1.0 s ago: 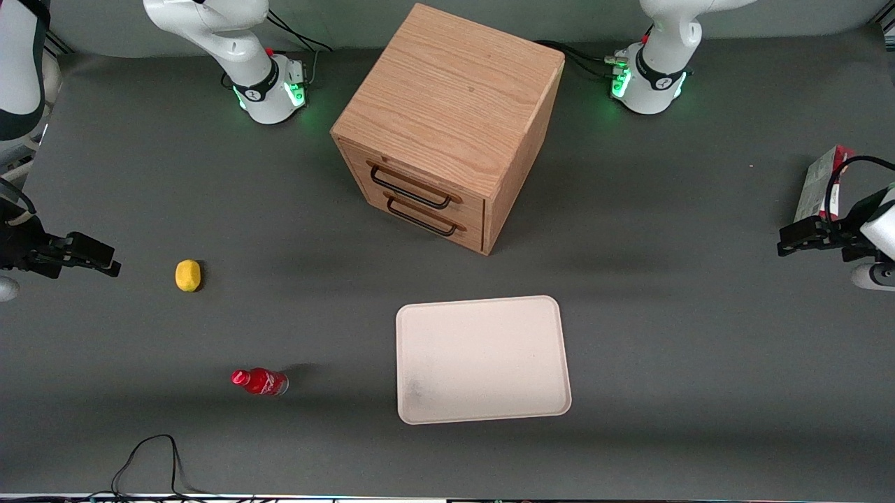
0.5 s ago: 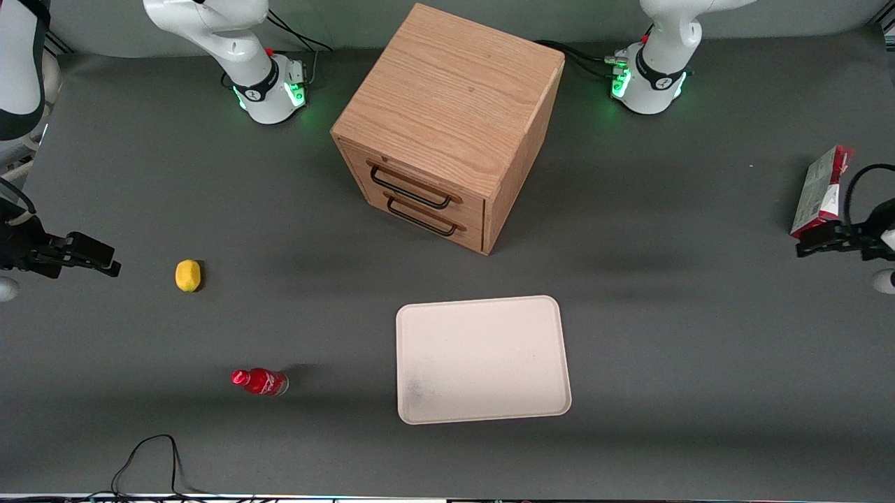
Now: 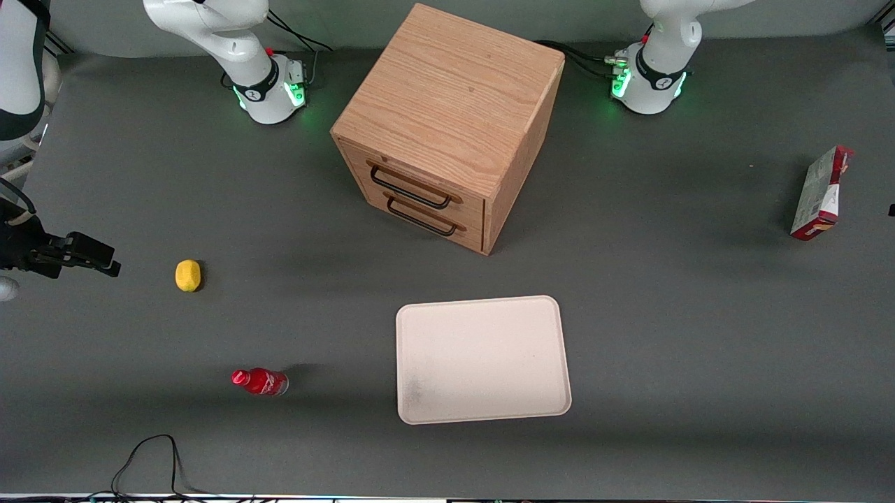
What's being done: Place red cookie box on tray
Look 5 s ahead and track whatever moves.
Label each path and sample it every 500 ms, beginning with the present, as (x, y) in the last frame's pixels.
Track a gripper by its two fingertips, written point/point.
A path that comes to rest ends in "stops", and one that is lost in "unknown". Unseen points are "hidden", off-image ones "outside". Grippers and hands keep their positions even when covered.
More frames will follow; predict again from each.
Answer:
red cookie box: (821, 193) (821, 193) (821, 193) (817, 193) (822, 216) (806, 257) (693, 283) (604, 316) (568, 335) (558, 339) (550, 342)
gripper: (892, 211)/outside (839, 193)/(880, 206) (808, 187)/(841, 196) (820, 191)/(822, 192) (827, 215)/(828, 216) (813, 257)/(815, 257) (698, 283)/(700, 283) (586, 315)/(588, 315) (558, 345)/(559, 344) (537, 344)/(550, 342) (528, 349)/(568, 342)

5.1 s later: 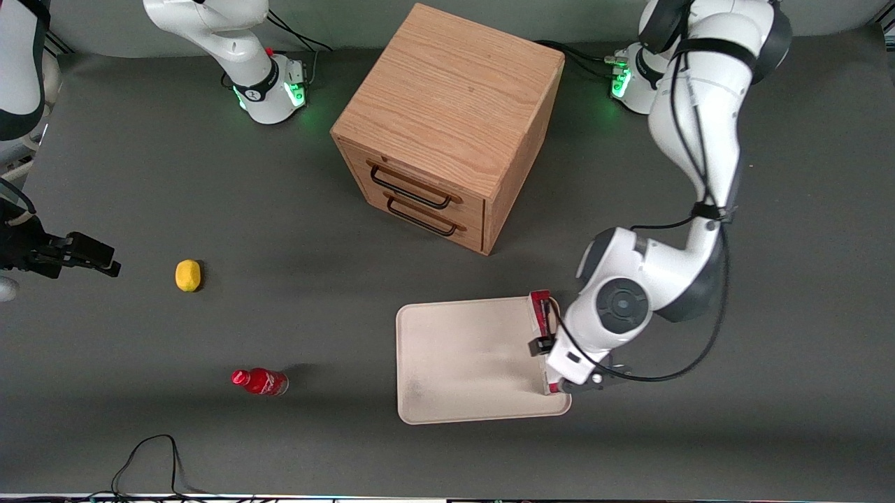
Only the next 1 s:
gripper: (543, 350)/(584, 341) (678, 317)/(732, 317) (782, 269)/(841, 274)

